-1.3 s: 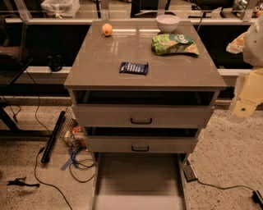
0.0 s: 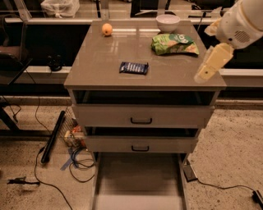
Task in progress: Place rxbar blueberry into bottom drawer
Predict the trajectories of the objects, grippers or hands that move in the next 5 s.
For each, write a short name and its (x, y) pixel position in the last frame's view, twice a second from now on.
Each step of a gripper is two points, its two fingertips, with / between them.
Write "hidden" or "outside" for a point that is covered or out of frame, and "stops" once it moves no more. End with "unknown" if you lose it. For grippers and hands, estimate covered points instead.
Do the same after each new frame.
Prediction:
blue rxbar blueberry bar: (134, 68) (134, 68) (134, 68) (134, 68) (134, 68) (134, 68) (134, 68) (134, 68) (136, 67) (142, 65) (148, 69)
robot gripper: (199, 80)/(197, 75) (177, 74)/(178, 67) (169, 71)/(171, 65) (159, 70)/(162, 63) (145, 72)/(148, 64) (131, 74)/(134, 65) (123, 77)/(128, 66) (126, 74)/(129, 67) (131, 70)/(130, 67) (140, 61)/(140, 58) (148, 63)/(147, 60)

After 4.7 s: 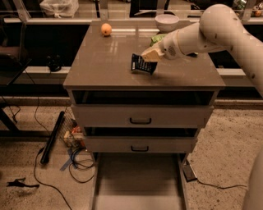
blue rxbar blueberry bar: (144, 64) (150, 72) (156, 79) (159, 94) (157, 126) (153, 146) (149, 160) (144, 172) (138, 182) (135, 187) (133, 186)
robot gripper: (143, 58)/(143, 55) (150, 65)/(149, 62) (156, 73)/(156, 69) (160, 88)/(159, 85) (158, 121)/(157, 118) (154, 140)/(153, 137) (150, 155)/(149, 152) (145, 167)/(144, 164) (140, 177)/(140, 175) (137, 183)/(137, 180) (135, 182)/(135, 179)

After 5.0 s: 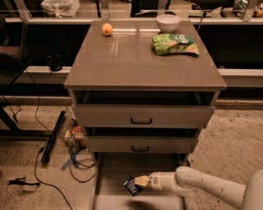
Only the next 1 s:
blue rxbar blueberry bar: (133, 186) (130, 183) (128, 181)
robot gripper: (135, 182)/(135, 179) (132, 179)/(132, 177) (129, 178)/(129, 176)

